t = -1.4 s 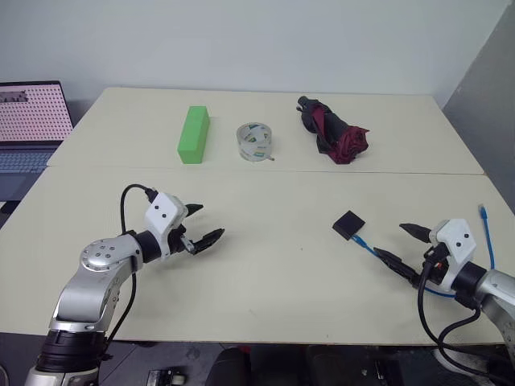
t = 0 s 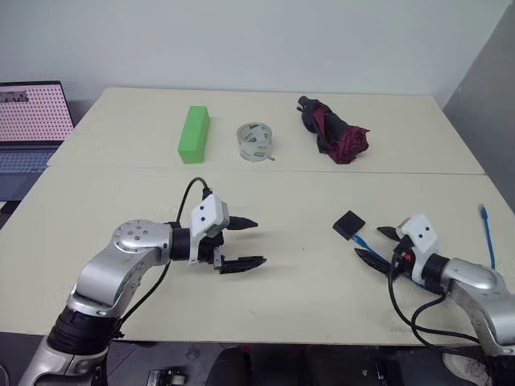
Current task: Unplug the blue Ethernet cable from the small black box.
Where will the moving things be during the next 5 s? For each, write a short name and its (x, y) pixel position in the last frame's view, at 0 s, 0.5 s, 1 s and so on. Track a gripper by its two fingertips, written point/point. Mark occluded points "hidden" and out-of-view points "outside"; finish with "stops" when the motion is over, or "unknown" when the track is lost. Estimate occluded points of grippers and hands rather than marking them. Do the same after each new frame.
small black box: (348, 225) (348, 225) (325, 211) (289, 213) (271, 219) (266, 220) (264, 224) (265, 229) (267, 233) (267, 234) (268, 238)
blue Ethernet cable: (438, 262) (438, 262) (423, 249) (398, 237) (384, 235) (381, 234) (378, 237) (378, 239) (379, 240) stops
left gripper: (258, 224)/(267, 260) (261, 226)/(269, 262) (259, 221)/(269, 248) (269, 213)/(276, 232) (275, 213)/(277, 225) (272, 216)/(274, 223) (270, 221)/(271, 227) (271, 227)/(271, 234) (272, 231)/(272, 237) (273, 233)/(273, 239) (274, 237)/(273, 243)
right gripper: (377, 228)/(354, 249) (365, 235)/(355, 244) (340, 220)/(337, 225) (307, 215)/(307, 222) (290, 218)/(291, 226) (287, 216)/(289, 230) (296, 211)/(295, 243) (290, 222)/(285, 250) (286, 226)/(281, 250) (284, 234)/(281, 247) (285, 242)/(283, 248)

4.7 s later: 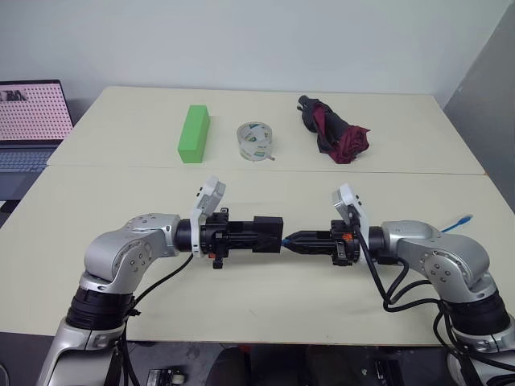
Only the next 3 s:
small black box: (267, 235) (269, 240) (260, 234) (243, 222) (218, 210) (192, 197) (192, 197)
blue Ethernet cable: (378, 241) (380, 244) (404, 241) (421, 235) stops
left gripper: (273, 233)/(273, 240) (274, 240)/(274, 245) (266, 231)/(266, 238) (247, 219)/(250, 225) (217, 207)/(224, 212) (188, 195)/(199, 199) (171, 213)/(199, 228)
right gripper: (284, 239)/(282, 244) (286, 244)/(284, 250) (323, 220)/(320, 226) (339, 201)/(335, 210) (322, 199)/(315, 219) (305, 198)/(295, 228) (327, 209)/(315, 236)

